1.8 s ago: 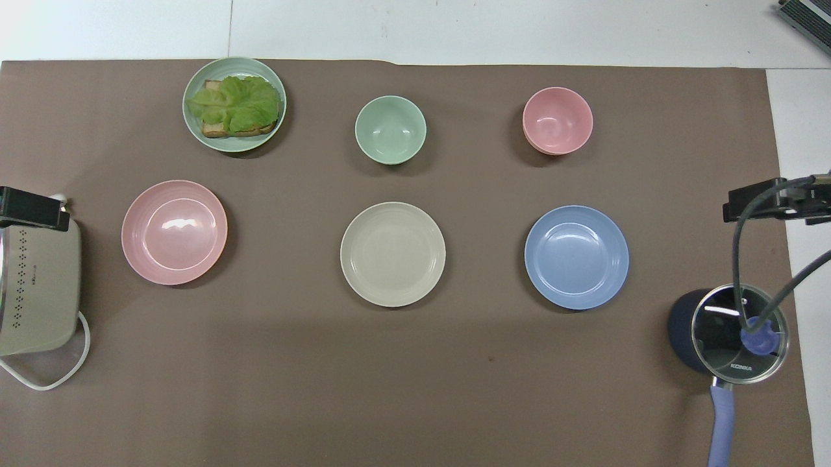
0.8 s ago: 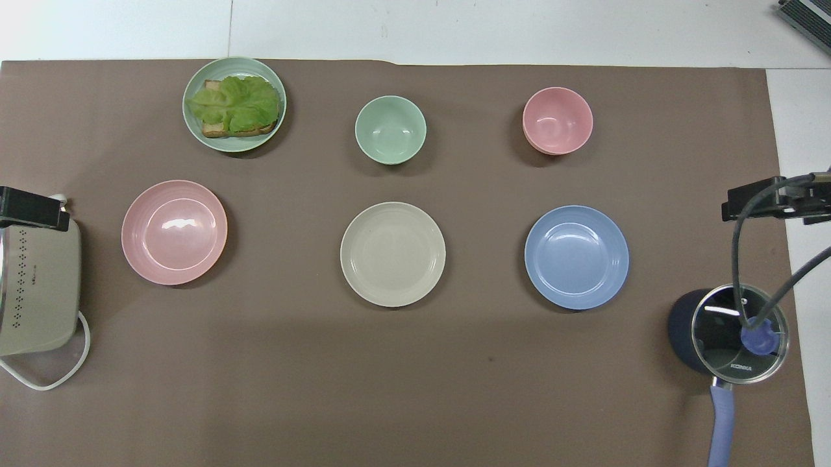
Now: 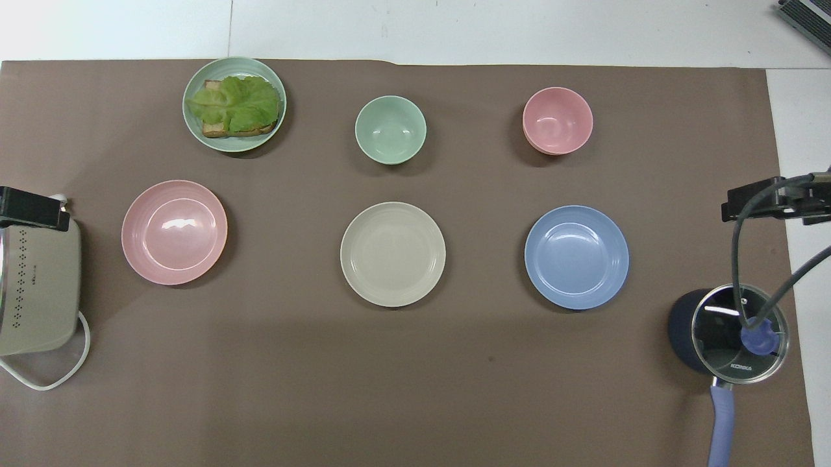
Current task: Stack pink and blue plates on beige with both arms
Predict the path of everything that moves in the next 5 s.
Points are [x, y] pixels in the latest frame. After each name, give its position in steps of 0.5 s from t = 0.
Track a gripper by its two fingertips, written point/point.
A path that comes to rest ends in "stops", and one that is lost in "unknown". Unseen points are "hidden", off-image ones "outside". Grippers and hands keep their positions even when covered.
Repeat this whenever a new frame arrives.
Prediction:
pink plate: [174, 232] [174, 232] [174, 232] [174, 232] [174, 232] [179, 234] [185, 230] [236, 225] [322, 236] [374, 252] [390, 256]
left gripper: [68, 214]/[68, 227] [68, 214]/[68, 227] [90, 226]/[91, 239] [122, 238]/[124, 250] [152, 241]/[154, 254] [147, 238]/[147, 252] [138, 232]/[139, 245] [180, 229]/[182, 238] [270, 235]/[270, 245] [334, 241]/[334, 251] [355, 242]/[355, 254]

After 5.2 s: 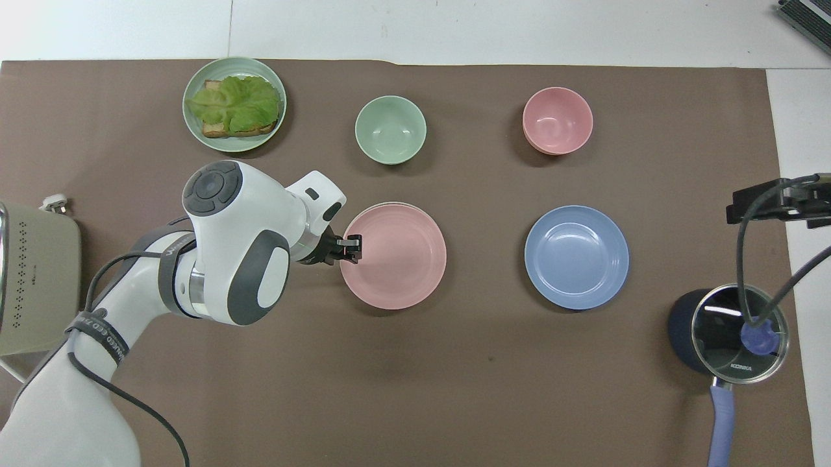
left gripper: [360, 243]/[360, 256] [348, 235]/[348, 250] [185, 180]/[185, 196] [132, 174]/[134, 190] [116, 171]/[116, 187] stops
right gripper: [728, 205]/[728, 221] [728, 205]/[728, 220] [728, 204]/[728, 219] [728, 204]/[728, 219] [728, 204]/[728, 219] [727, 201]/[726, 217] [670, 214]/[670, 228] [629, 230]/[629, 242] [617, 241]/[618, 253] [612, 245]/[613, 257] [609, 246]/[610, 256]

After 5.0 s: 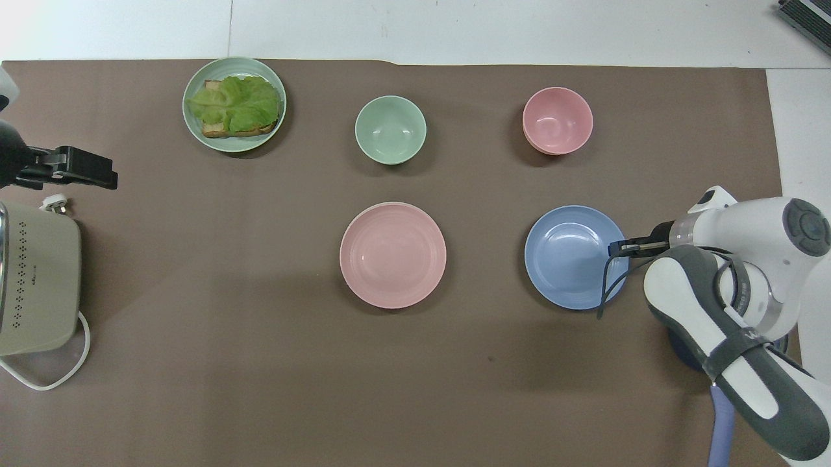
blue plate: [576, 257] [568, 251] [558, 237] [516, 240] [464, 247] [426, 253] [392, 255] stops
right gripper: [609, 246]/[610, 256] [616, 241]/[617, 250] [610, 229]/[610, 237] [569, 229]/[571, 238] [515, 237]/[516, 246] [467, 245]/[467, 254] [423, 246]/[423, 255] [427, 242]/[427, 253] [426, 240]/[426, 252] [446, 219]/[446, 233] [564, 187]/[564, 202]

